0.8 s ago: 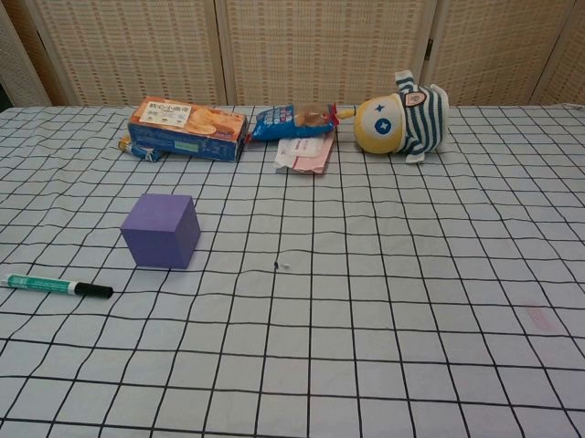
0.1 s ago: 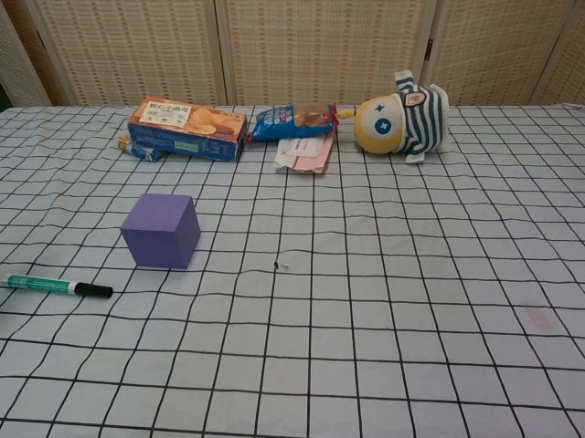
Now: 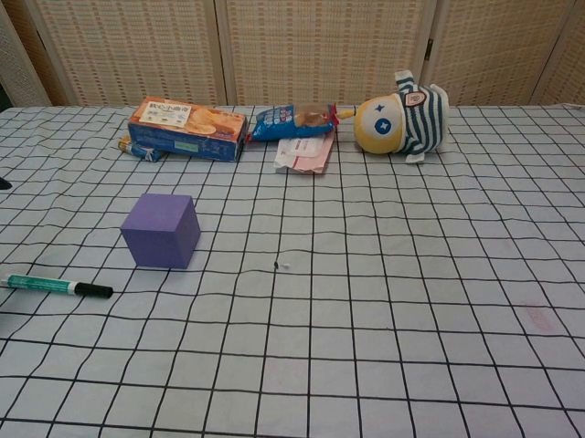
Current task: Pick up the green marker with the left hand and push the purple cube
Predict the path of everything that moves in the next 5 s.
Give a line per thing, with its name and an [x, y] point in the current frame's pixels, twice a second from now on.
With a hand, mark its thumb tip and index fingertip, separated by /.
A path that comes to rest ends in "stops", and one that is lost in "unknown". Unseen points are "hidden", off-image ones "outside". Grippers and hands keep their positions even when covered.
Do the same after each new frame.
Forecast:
green marker with black cap: [57, 287] [57, 287] [57, 287] [55, 281] [43, 258] [21, 230] [61, 224] [104, 222] [139, 218] [174, 205] [214, 203]
purple cube: [162, 231] [162, 231] [162, 231] [162, 231] [162, 231] [162, 231] [165, 230] [186, 227] [218, 221] [251, 212] [288, 209]
left robot hand: [0, 251]/[11, 187] [8, 298]/[33, 253] [27, 295]/[30, 269] [37, 288]/[25, 274] [23, 269]/[14, 252] [7, 241]/[5, 223] [43, 233]/[34, 217] [88, 230]/[80, 213] [123, 225]/[116, 208] [158, 212]/[151, 195] [195, 208]/[188, 192]

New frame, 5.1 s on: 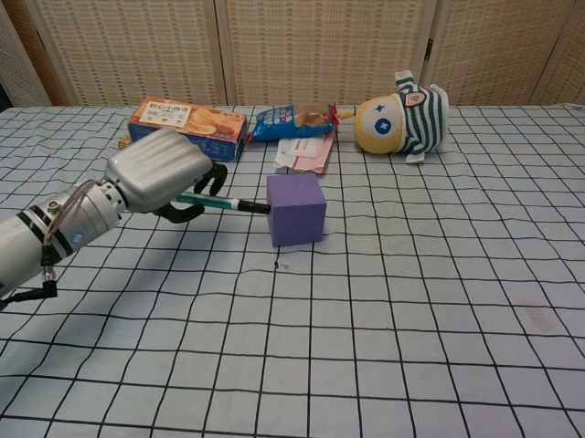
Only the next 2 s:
green marker with black cap: [223, 203] [259, 196] [289, 193] [226, 188] [138, 209]
purple cube: [296, 209] [328, 201] [350, 195] stops
left robot hand: [203, 208]/[197, 193] [239, 201]/[231, 185] [266, 196]/[259, 182] [206, 194]/[198, 179] [122, 218]/[112, 203]

